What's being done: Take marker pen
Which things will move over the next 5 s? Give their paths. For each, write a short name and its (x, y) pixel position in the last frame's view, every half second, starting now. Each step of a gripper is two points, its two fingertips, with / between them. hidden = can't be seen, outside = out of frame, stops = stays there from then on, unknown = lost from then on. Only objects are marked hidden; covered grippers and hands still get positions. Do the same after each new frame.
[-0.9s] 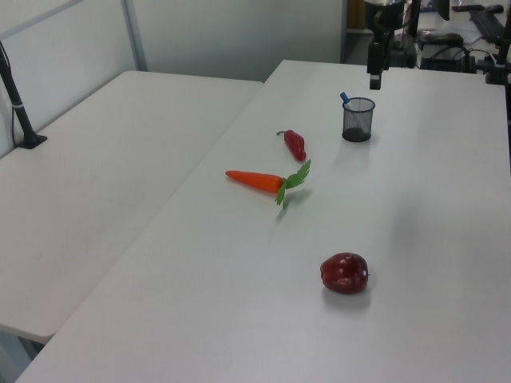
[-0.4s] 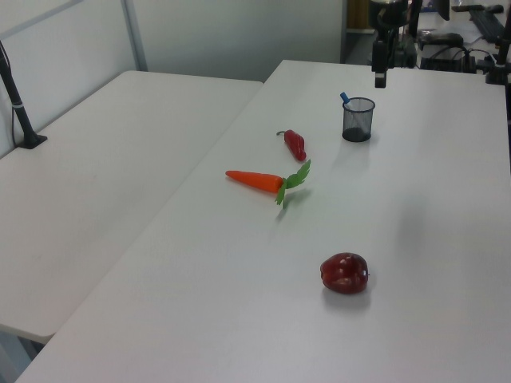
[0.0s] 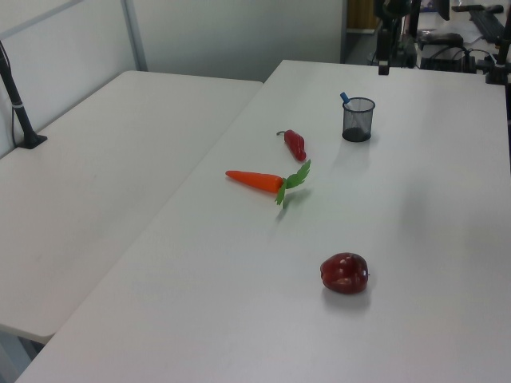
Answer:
blue and white marker pen: (354, 115) (354, 115) (354, 115) (354, 115) (354, 115) (354, 101) (356, 73) (352, 81) (369, 131) (376, 170) (367, 189)
gripper: (390, 57)/(383, 74) (377, 49)/(367, 65) (361, 70)/(350, 82) (347, 92)/(341, 99) (345, 97)/(342, 100) (343, 87)/(340, 90) (348, 48)/(345, 50) (341, 59)/(339, 62) (351, 113)/(349, 117) (360, 157)/(358, 161) (347, 176)/(344, 181)

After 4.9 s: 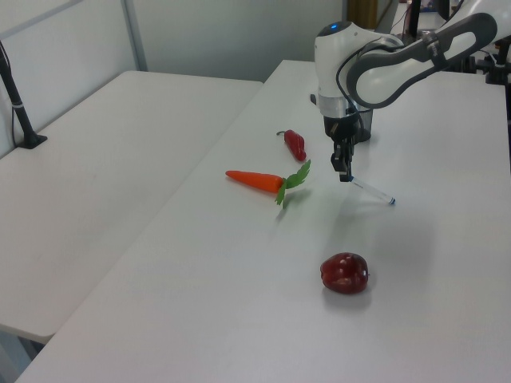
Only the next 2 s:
blue and white marker pen: (367, 188) (365, 196) (363, 202) stops
gripper: (347, 176)/(345, 180) (343, 159)/(336, 174) (361, 105)/(352, 124) (398, 57)/(390, 75) (401, 52)/(392, 68)

